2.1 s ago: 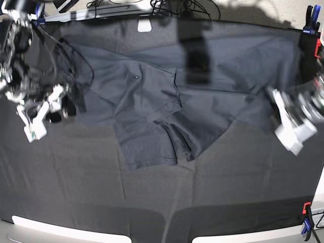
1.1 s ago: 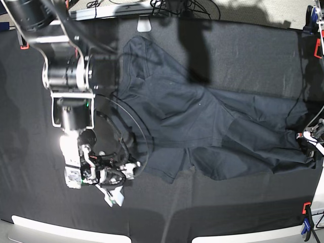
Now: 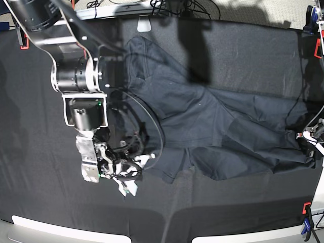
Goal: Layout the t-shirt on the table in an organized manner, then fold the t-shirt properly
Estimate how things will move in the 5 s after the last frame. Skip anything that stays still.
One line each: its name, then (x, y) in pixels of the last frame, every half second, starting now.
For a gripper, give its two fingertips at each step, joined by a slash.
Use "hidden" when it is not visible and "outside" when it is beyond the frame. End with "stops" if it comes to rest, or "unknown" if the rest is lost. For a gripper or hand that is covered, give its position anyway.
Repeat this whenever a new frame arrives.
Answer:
dark grey t-shirt: (197, 123) (197, 123) (197, 123) (194, 129) (190, 137) (185, 146) stops
robot's left gripper: (318, 157)/(307, 157) (318, 158)/(307, 157) (318, 158)/(307, 157) (318, 157)/(307, 157) (313, 154)/(302, 154) (309, 151)/(298, 151) (309, 151)/(298, 151) (309, 151)/(298, 151) (309, 151)/(298, 151) (309, 151)/(298, 151) (309, 148)/(298, 148)
robot's right gripper: (138, 160)/(137, 160) (123, 170)/(109, 172) (141, 161)/(128, 162) (142, 170)/(142, 170) (98, 227)/(98, 227) (101, 229)/(86, 230) (91, 237)/(76, 238) (128, 185)/(118, 186) (149, 164)/(140, 167) (155, 158)/(145, 163) (150, 161)/(140, 165)

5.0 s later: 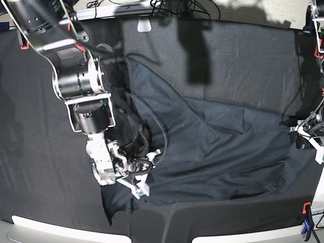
dark grey t-shirt: (184, 147) (184, 147) (184, 147) (185, 148) (186, 150) (186, 151) (186, 151) (186, 148) (187, 134) (187, 118) (185, 110)
robot's left gripper: (309, 148)/(298, 148) (309, 148)/(298, 148) (308, 143)/(297, 143) (308, 143)/(297, 142) (308, 143)/(297, 142) (308, 143)/(297, 142) (309, 142)/(298, 141) (309, 142)/(298, 142) (309, 143)/(298, 142) (309, 142)/(298, 141) (317, 141)/(306, 140)
robot's right gripper: (149, 161)/(138, 166) (154, 156)/(146, 159) (152, 158)/(142, 162) (164, 154)/(161, 156) (163, 172)/(162, 173) (165, 170)/(163, 171) (176, 182)/(176, 182) (190, 116)/(190, 116) (158, 41)/(158, 41) outside (91, 2)/(91, 2)

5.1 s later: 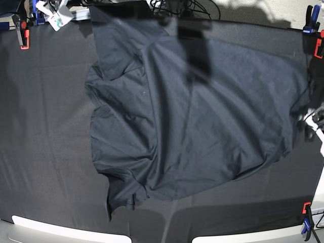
robot's left gripper: (315, 135)/(305, 133) (321, 97)/(311, 95) (310, 82)/(300, 82) (277, 114)/(269, 114) (290, 115)/(281, 115) (287, 111)/(277, 112) (289, 112)/(287, 112) (289, 111)/(284, 112) (278, 108)/(269, 110) (288, 103)/(287, 103) (313, 67)/(313, 67)
robot's right gripper: (91, 3)/(91, 3) (91, 6)/(90, 7) (89, 19)/(89, 19) stops

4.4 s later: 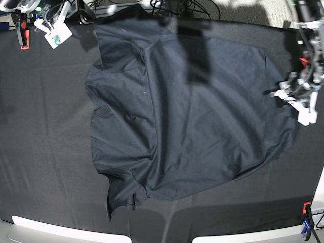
dark grey t-shirt: (183, 108) (186, 105) (187, 103) (187, 103) (187, 103) (187, 103) (187, 103) (187, 103) (187, 103) (184, 106) (172, 117)
robot's left gripper: (279, 107)/(279, 107) (315, 73)/(315, 73) (307, 57)/(307, 57) (307, 57)/(299, 59) (310, 70)/(300, 70) (311, 74)/(301, 74) (311, 74)/(301, 74) (311, 74)/(301, 74) (311, 74)/(301, 74) (305, 71)/(295, 71) (296, 67)/(286, 68)
robot's right gripper: (91, 21)/(91, 21) (91, 21)/(90, 21) (86, 22)/(86, 22) (96, 11)/(86, 20) (92, 46)/(80, 55) (77, 113)/(64, 117) (88, 151)/(75, 152) (91, 158)/(79, 155) (117, 156)/(107, 154) (95, 178)/(95, 178) (88, 207)/(88, 208)

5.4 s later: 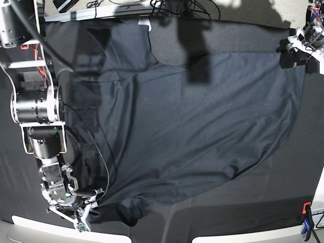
dark grey t-shirt: (170, 119) (170, 119) (170, 119) (170, 119) (170, 119) (168, 118) (154, 114) (154, 114) (154, 114) (153, 112) (150, 108)
robot's left gripper: (296, 67)/(286, 68) (297, 69)/(287, 70) (314, 123)/(302, 124) (284, 166)/(272, 167) (263, 166)/(254, 163) (244, 150)/(244, 150) (209, 93)/(208, 92) (217, 97)/(208, 86) (231, 124)/(220, 120) (200, 116)/(200, 116) (167, 78)/(163, 74)
robot's right gripper: (90, 207)/(78, 212) (75, 203)/(62, 206) (104, 164)/(93, 168) (125, 143)/(115, 149) (140, 117)/(130, 127) (136, 112)/(126, 121) (131, 118)/(121, 127) (131, 118)/(121, 127) (137, 118)/(127, 127) (140, 119)/(130, 128) (127, 123)/(115, 132)

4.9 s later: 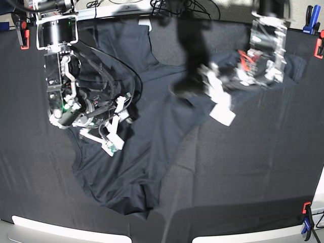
dark grey t-shirt: (150, 108) (150, 108) (150, 108) (153, 109) (164, 112) (175, 120) (185, 125) (188, 125) stops
robot's left gripper: (173, 87)/(171, 86) (189, 96)/(184, 91) (188, 93)/(182, 87) (185, 83)/(182, 79) (235, 155)/(235, 155) (276, 189)/(276, 189) (306, 204)/(306, 204) (303, 205)/(296, 206) (307, 194)/(301, 196) (303, 183)/(297, 185) (295, 161)/(289, 161)
robot's right gripper: (130, 121)/(119, 130) (83, 136)/(70, 139) (82, 134)/(70, 137) (82, 134)/(70, 137) (85, 134)/(72, 137) (108, 114)/(96, 117) (117, 107)/(104, 112) (117, 107)/(104, 113) (120, 108)/(107, 113) (108, 117)/(94, 121) (89, 131)/(77, 132)

